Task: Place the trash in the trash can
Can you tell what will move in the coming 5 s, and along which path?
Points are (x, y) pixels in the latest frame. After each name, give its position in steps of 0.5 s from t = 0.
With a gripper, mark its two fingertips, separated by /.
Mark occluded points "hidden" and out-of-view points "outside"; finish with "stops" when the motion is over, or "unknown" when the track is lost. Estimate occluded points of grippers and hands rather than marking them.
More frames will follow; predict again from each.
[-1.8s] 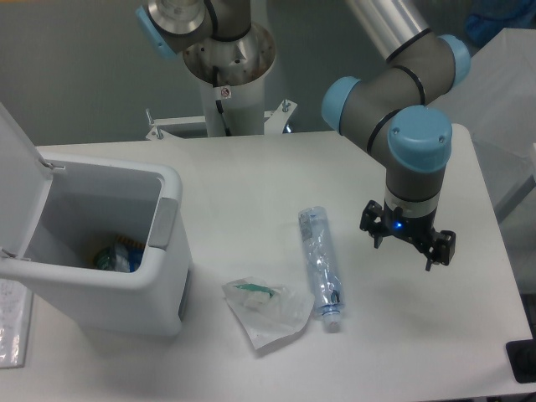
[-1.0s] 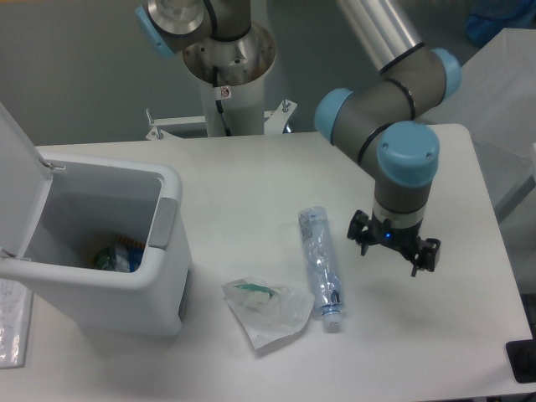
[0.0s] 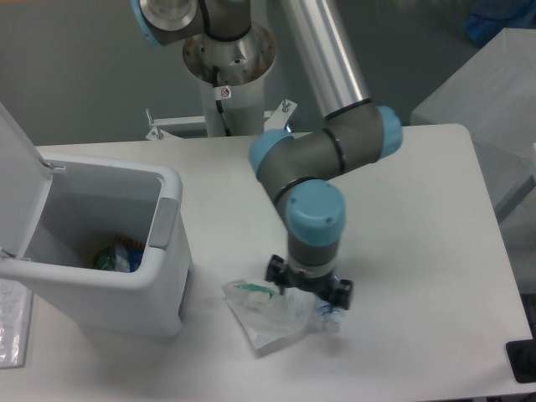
white plastic bag with green mark: (268, 312) (268, 312) (268, 312) (266, 322) (263, 331) (262, 357) (207, 308) (142, 254) (77, 214) (111, 230) (125, 237)
gripper: (330, 309)/(284, 292) (276, 298)/(240, 270) (272, 300)/(240, 270) (257, 297)/(256, 297) (257, 303)/(257, 303) (261, 340)/(261, 340) (233, 308)/(233, 308) (141, 235)/(141, 235) (77, 198)/(70, 192) (99, 212)/(52, 168) (211, 251)/(154, 216)

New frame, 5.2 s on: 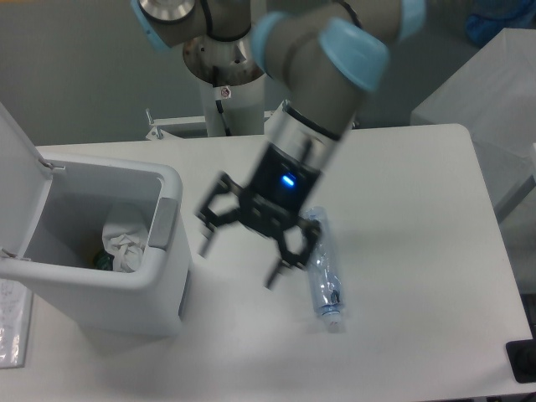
clear plastic bottle: (321, 267) (321, 267) (321, 267) (321, 267) (321, 267) (321, 267) (321, 268) (322, 269) (290, 261) (249, 252) (209, 242)
gripper: (270, 282)/(211, 254) (337, 331)/(283, 318) (358, 334)/(309, 330) (361, 325)/(314, 323) (358, 322)/(313, 322) (345, 318)/(316, 318) (332, 317)/(326, 317) (333, 320)/(330, 320) (326, 329)/(322, 329) (281, 323)/(276, 322) (197, 254)/(191, 251)

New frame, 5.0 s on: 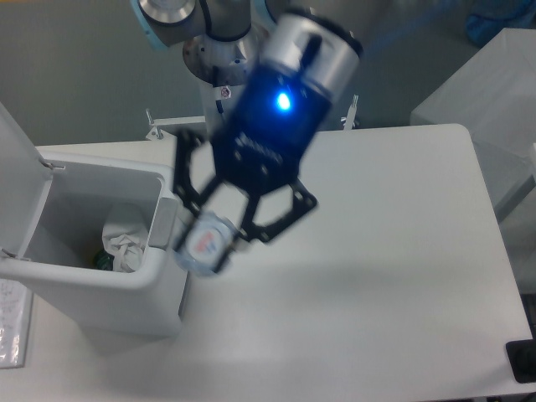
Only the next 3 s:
clear plastic bottle: (209, 242) (121, 198) (90, 207) (105, 234) (125, 258) stops
gripper: (197, 254)/(191, 251) (96, 183)/(91, 179) (61, 221)/(56, 216) (84, 240)/(70, 223) (121, 255)/(75, 202) (274, 263)/(215, 221) (400, 292)/(338, 273)

